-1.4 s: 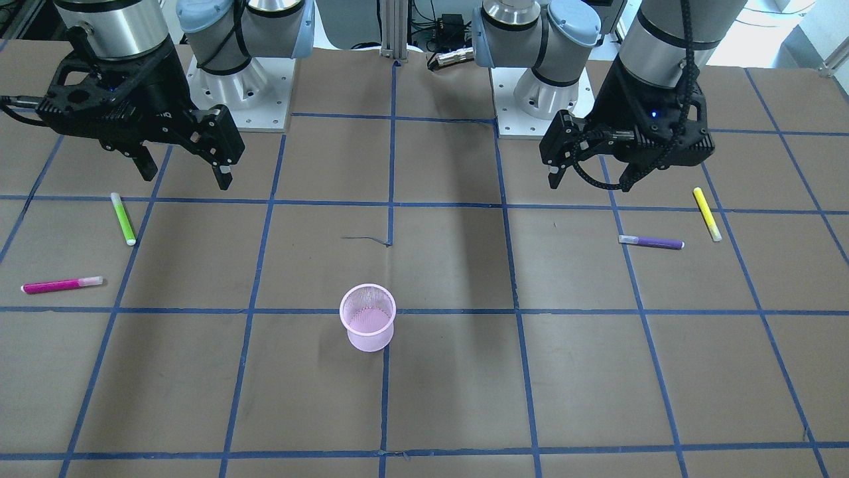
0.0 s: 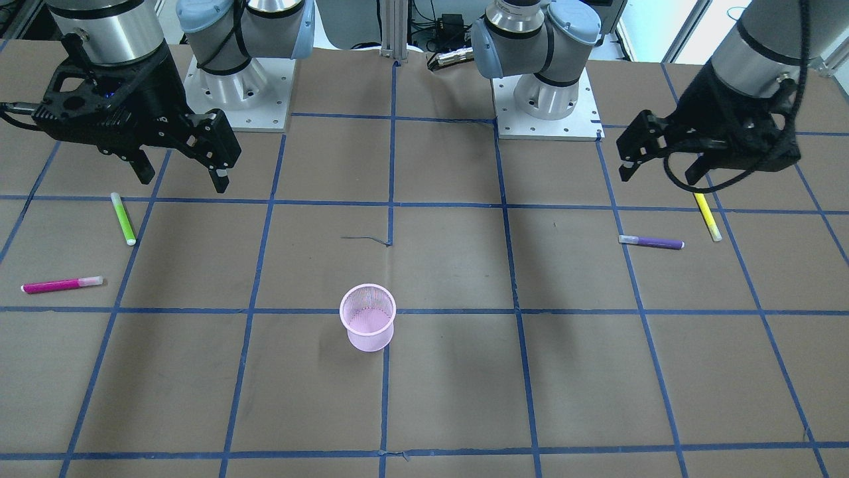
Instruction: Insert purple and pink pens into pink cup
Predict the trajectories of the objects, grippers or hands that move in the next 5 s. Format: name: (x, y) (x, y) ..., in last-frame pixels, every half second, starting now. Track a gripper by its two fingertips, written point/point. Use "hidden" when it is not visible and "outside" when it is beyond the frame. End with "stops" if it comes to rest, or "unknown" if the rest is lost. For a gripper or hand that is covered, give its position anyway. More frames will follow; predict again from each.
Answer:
robot's left gripper: (684, 181)/(623, 178) (758, 179)/(717, 185) (750, 173)/(730, 190) (707, 180)/(699, 208) (706, 206)/(705, 241) (699, 224)/(698, 258) (686, 225)/(684, 256) (678, 230)/(676, 256) (674, 236)/(673, 259) (671, 243)/(671, 257) (673, 246)/(673, 254)
robot's right gripper: (220, 188)/(151, 180) (135, 183)/(59, 181) (17, 165)/outside outside outside (2, 263)/outside (18, 262)/(5, 305) (37, 262)/(28, 300) (41, 265)/(33, 297) (40, 270)/(33, 298) (40, 275)/(35, 296)

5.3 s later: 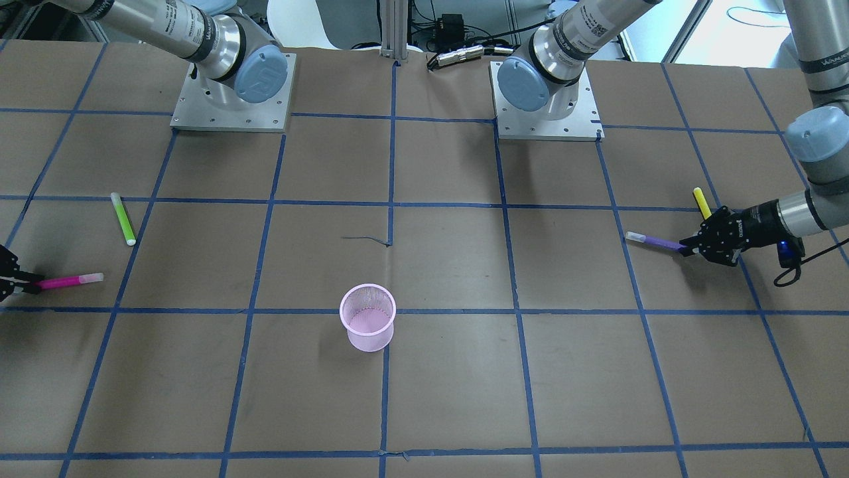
pink pen: (64, 281) (50, 273) (54, 264) (104, 262) (197, 272) (290, 283) (339, 293) (350, 303) (361, 313) stops
purple pen: (658, 243) (681, 230) (698, 217) (700, 206) (684, 196) (668, 185) (657, 180) (649, 178) (642, 176) (592, 201) (532, 233)
robot's left gripper: (680, 246)/(680, 253) (709, 238)/(709, 244) (727, 220)/(728, 227) (736, 209)/(735, 216) (723, 197)/(722, 204) (707, 189)/(704, 196) (692, 187)/(689, 193) (678, 182)/(674, 188) (676, 182)/(672, 188) (647, 201)/(642, 207) (570, 232)/(564, 239)
robot's right gripper: (40, 279)/(38, 290) (22, 273)/(19, 282) (19, 254)/(14, 264) (132, 249)/(127, 260) (255, 272)/(250, 283) (305, 269)/(301, 280) (306, 270)/(303, 280) (318, 274)/(315, 285) (323, 258)/(308, 299) (264, 236)/(218, 283) (215, 196)/(139, 214)

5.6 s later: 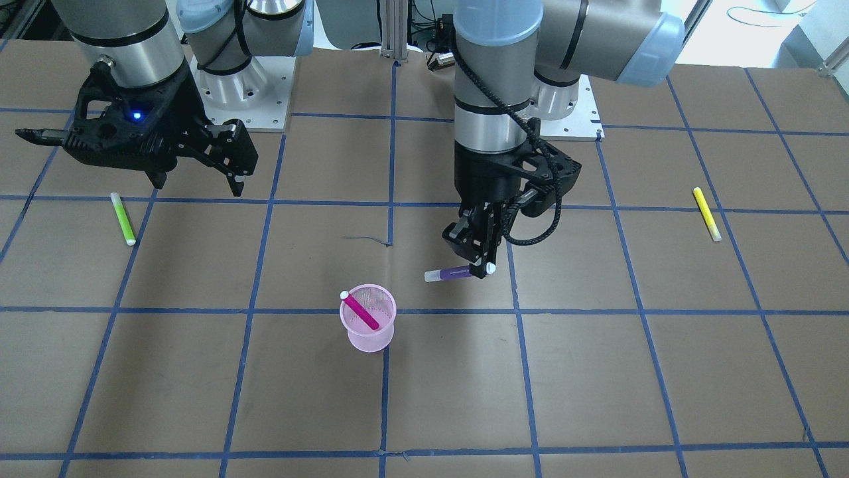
purple pen: (459, 272) (437, 280) (415, 287) (401, 292) (393, 294) (386, 296) (380, 302) (375, 309) (370, 316) stops
robot's left gripper: (486, 269)/(479, 275) (448, 279)/(440, 285) (431, 283)/(424, 290) (422, 289)/(415, 296) (414, 292)/(407, 298) (405, 293)/(397, 299) (408, 288)/(401, 294) (405, 292)/(397, 299) (415, 283)/(385, 306) (444, 271)/(398, 296) (521, 250)/(467, 268)

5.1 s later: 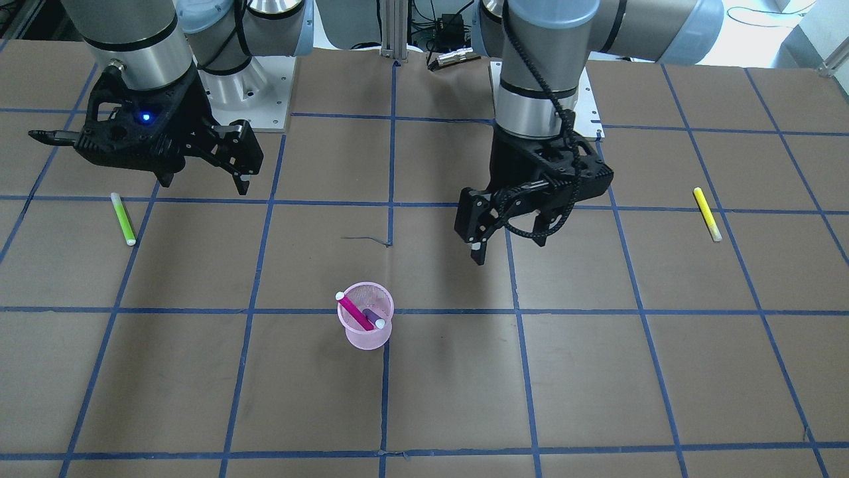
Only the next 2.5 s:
robot's left gripper: (532, 246)/(477, 263) (616, 210)/(554, 217) (639, 191)/(573, 187) (645, 187)/(578, 179) (638, 172)/(576, 174) (640, 187)/(578, 191)

